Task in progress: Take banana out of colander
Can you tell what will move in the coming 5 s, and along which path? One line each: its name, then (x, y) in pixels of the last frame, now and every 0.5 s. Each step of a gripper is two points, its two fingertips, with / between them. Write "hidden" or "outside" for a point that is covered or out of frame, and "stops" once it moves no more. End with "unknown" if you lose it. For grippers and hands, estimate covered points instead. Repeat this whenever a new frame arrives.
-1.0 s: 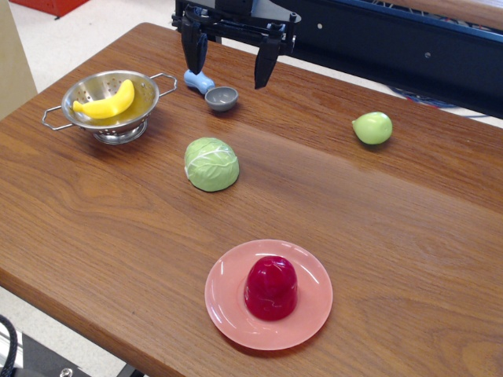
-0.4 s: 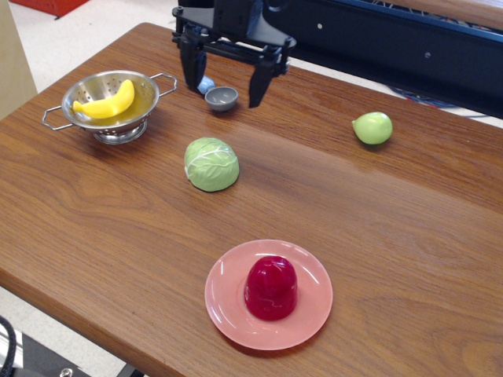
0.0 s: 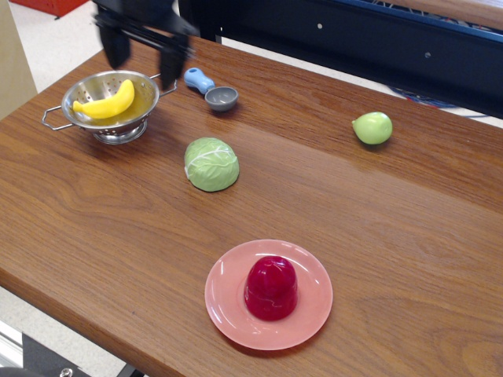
yellow toy banana: (107, 104) (107, 104) (108, 106) (110, 109) (112, 112) (102, 93) (92, 74) (103, 122) (127, 215) (159, 234) (178, 240)
black robot gripper: (116, 68)/(167, 90) (99, 58)/(140, 84) (99, 72)/(131, 95) (102, 92)/(127, 110) (105, 112)/(123, 126) (95, 93)/(113, 107) (86, 74)/(103, 88) (96, 124)/(112, 139) (119, 221)/(134, 237) (148, 234)/(167, 255) (155, 209)/(192, 248)

